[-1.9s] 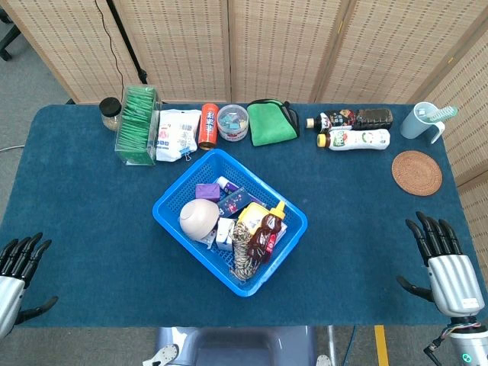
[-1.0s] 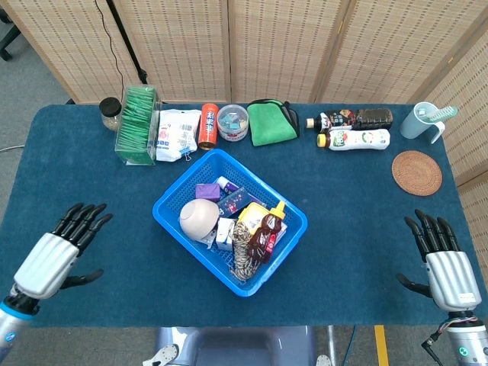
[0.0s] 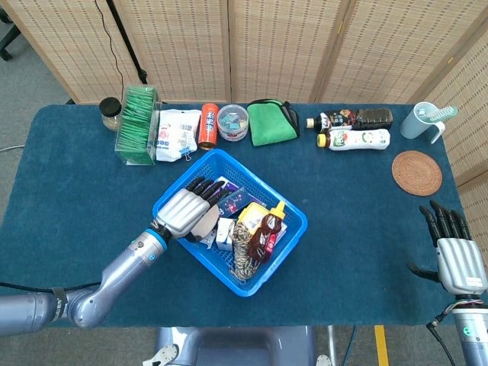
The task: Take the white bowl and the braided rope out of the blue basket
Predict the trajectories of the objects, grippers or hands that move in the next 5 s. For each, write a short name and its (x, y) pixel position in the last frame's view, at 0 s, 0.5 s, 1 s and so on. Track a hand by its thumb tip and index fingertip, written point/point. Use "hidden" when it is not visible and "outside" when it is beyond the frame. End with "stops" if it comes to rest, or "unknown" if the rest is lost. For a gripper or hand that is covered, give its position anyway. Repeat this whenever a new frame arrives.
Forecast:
white bowl: (199, 219) (199, 219) (199, 219) (200, 219) (199, 220) (201, 211) (159, 187) (118, 189) (131, 194) (142, 199) (149, 201)
left robot hand: (200, 240)/(230, 191) (195, 238)/(223, 191) (194, 241)/(221, 194) (194, 240)/(217, 193) (192, 238)/(214, 199) (197, 230)/(216, 189) (159, 209)/(172, 164) (119, 208)/(127, 168) (129, 208)/(137, 163) (152, 219)/(167, 171) (194, 243)/(221, 198)
right robot hand: (407, 265)/(420, 207) (409, 262)/(423, 205) (409, 262)/(423, 204) (408, 262)/(422, 204) (408, 262)/(422, 205) (408, 263)/(421, 205) (405, 265)/(417, 207) (400, 268)/(409, 210) stops

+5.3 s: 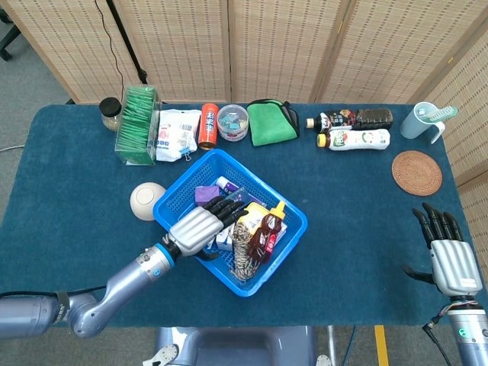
braided rope bundle: (243, 252) (243, 252) (243, 252) (243, 252) (244, 247) (239, 236) (209, 209) (141, 174) (60, 146) (18, 120) (13, 114)
left robot hand: (218, 255)/(248, 212) (230, 256)/(261, 212) (234, 251)/(259, 215) (237, 245)/(251, 222) (238, 241)/(249, 222) (230, 233)/(242, 213) (196, 208)/(203, 187) (124, 172)/(122, 153) (47, 147)/(40, 130) outside outside
right robot hand: (403, 267)/(413, 209) (405, 266)/(416, 208) (405, 265)/(416, 208) (405, 265)/(416, 208) (405, 266)/(416, 208) (404, 267)/(415, 209) (402, 269)/(411, 211) (399, 271)/(407, 213) (397, 272)/(402, 214) (395, 272)/(402, 214) (393, 274)/(397, 217)

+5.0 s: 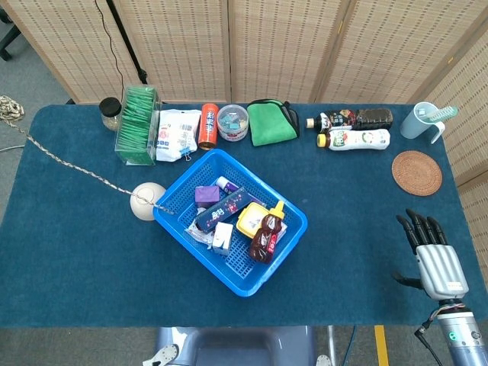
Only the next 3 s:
braided rope bundle: (13, 114) (69, 158) hidden (66, 114) (104, 169) (110, 184) (108, 187)
left robot hand: outside outside outside (45, 112)/(37, 93) (93, 143)/(85, 98) (80, 179)/(68, 124) (53, 216)/(35, 158)

